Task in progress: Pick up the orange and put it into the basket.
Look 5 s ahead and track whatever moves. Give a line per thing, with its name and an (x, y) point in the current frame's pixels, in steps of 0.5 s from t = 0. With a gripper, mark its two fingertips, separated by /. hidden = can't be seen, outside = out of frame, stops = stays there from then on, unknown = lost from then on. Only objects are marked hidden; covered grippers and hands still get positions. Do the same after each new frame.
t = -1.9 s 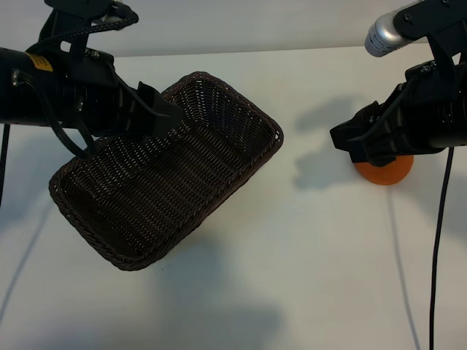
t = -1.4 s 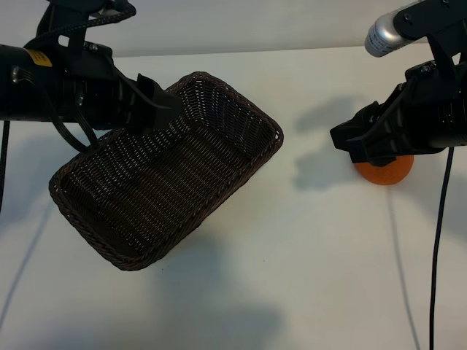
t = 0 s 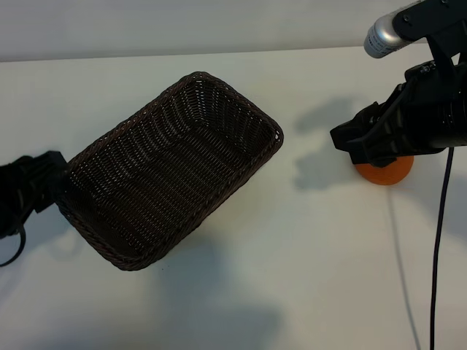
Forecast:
dark brown wicker basket: (166, 171) (166, 171) (166, 171) (166, 171) (168, 171) (185, 171) (182, 160) (182, 146) (198, 132) (212, 125) (225, 120)
left gripper: (71, 182)/(66, 168) (51, 226)/(50, 200) (95, 208)/(80, 186) (111, 217)/(111, 184) (110, 209)/(121, 182) (119, 197)/(130, 176) (105, 174)/(117, 155) (94, 151)/(104, 134) (107, 142)/(108, 125) (125, 125)/(130, 105) (141, 113)/(149, 89)
right gripper: (336, 147)/(331, 133) (336, 147)/(331, 134) (336, 148)/(332, 135) (337, 151)/(333, 138) (338, 156)/(333, 143) (338, 157)/(333, 144) (340, 159)/(335, 146) stops

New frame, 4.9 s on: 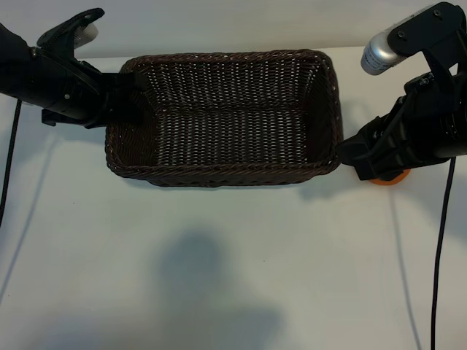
dark brown wicker basket: (224, 118) (228, 133) (236, 134) (236, 133) (236, 140) stops
left gripper: (140, 112)/(148, 87) (146, 122)/(157, 96) (154, 122)/(165, 96) (154, 124)/(166, 98) (154, 131)/(168, 105) (145, 139)/(169, 107) (142, 119)/(149, 88) (123, 84)/(122, 64) (111, 72)/(110, 59) (108, 75)/(107, 62) (99, 74)/(99, 60)
right gripper: (341, 161)/(336, 148) (341, 161)/(336, 148) (343, 165)/(338, 152) (344, 167)/(339, 154) (344, 167)/(339, 154) (344, 167)/(339, 154) (346, 166)/(341, 153) (355, 160)/(356, 142) (357, 153)/(365, 133) (355, 147)/(365, 127) (351, 147)/(363, 128)

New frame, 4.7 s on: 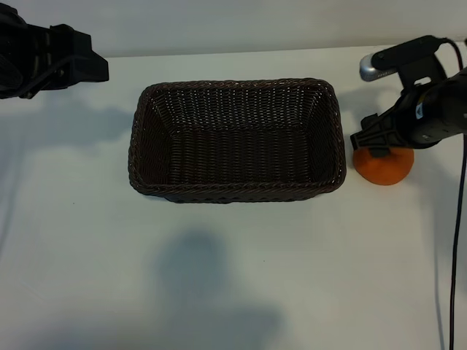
orange: (384, 158) (384, 159) (383, 159) (384, 158) (391, 134) (403, 134) (398, 110) (390, 79) (318, 84) (254, 116) (247, 144)
left gripper: (107, 77)/(107, 63) (95, 73)/(94, 58) (83, 69)/(82, 53) (68, 68)/(68, 52) (48, 77)/(48, 62) outside outside outside outside outside outside
right gripper: (354, 144)/(366, 125) (349, 149)/(362, 130) (345, 154)/(359, 135) (345, 156)/(362, 138) (349, 129)/(368, 115) (362, 124)/(380, 112) (362, 105)/(382, 90) (360, 81)/(380, 62) (293, 94)/(313, 70) (232, 129)/(250, 103) (219, 130)/(230, 105)

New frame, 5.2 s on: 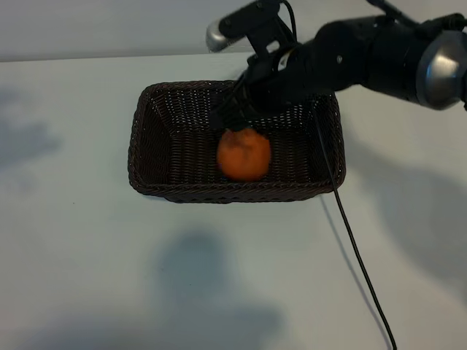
right gripper: (213, 122)/(219, 98) (286, 35)/(293, 15) outside outside outside outside outside outside outside outside outside

